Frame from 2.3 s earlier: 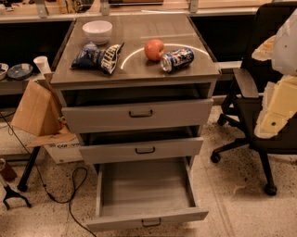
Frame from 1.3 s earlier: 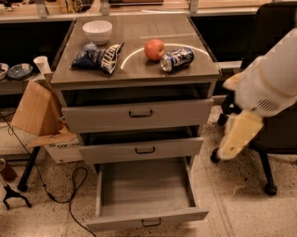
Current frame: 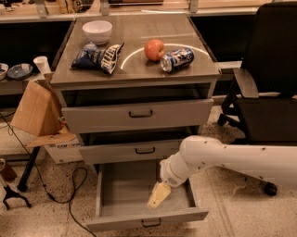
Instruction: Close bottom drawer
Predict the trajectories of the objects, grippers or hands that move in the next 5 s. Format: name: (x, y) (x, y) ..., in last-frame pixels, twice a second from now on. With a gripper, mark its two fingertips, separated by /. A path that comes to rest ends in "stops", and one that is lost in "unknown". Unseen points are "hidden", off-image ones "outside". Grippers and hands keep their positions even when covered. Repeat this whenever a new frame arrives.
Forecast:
robot gripper with yellow fingers: (150, 207)/(161, 163) (150, 213)/(162, 172) (147, 217)/(158, 174) (154, 214)/(161, 175) (164, 217)/(168, 181) (167, 223)/(170, 193) (171, 223)/(172, 206) (174, 221)/(174, 215) (177, 222)/(177, 219) (182, 224)/(182, 221) (183, 222)/(183, 218)

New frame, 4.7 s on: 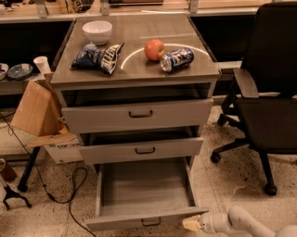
grey drawer with black handle: (147, 195) (146, 193) (146, 192) (146, 189) (146, 186) (146, 183) stops
robot gripper with yellow fingers: (184, 225)/(183, 221) (183, 220)/(182, 217) (182, 216)/(181, 213) (179, 210)/(178, 207) (176, 205)/(175, 201) (176, 203)/(175, 199) (172, 194)/(171, 191) (162, 186)/(166, 177) (156, 187)/(165, 165) (158, 187)/(168, 165) (161, 187)/(170, 168)

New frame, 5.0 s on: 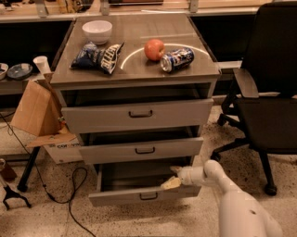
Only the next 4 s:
grey drawer with black handle: (145, 182) (145, 182) (145, 182) (145, 182) (145, 182) (145, 181) (145, 179) (144, 175) (144, 174)
robot gripper with yellow fingers: (161, 187)/(170, 168) (167, 189)/(172, 179) (176, 196)/(175, 193) (176, 198)/(175, 194) (175, 200)/(174, 196) (172, 197)/(171, 194) (169, 192)/(168, 189) (166, 185)/(166, 181) (161, 187)/(166, 176)

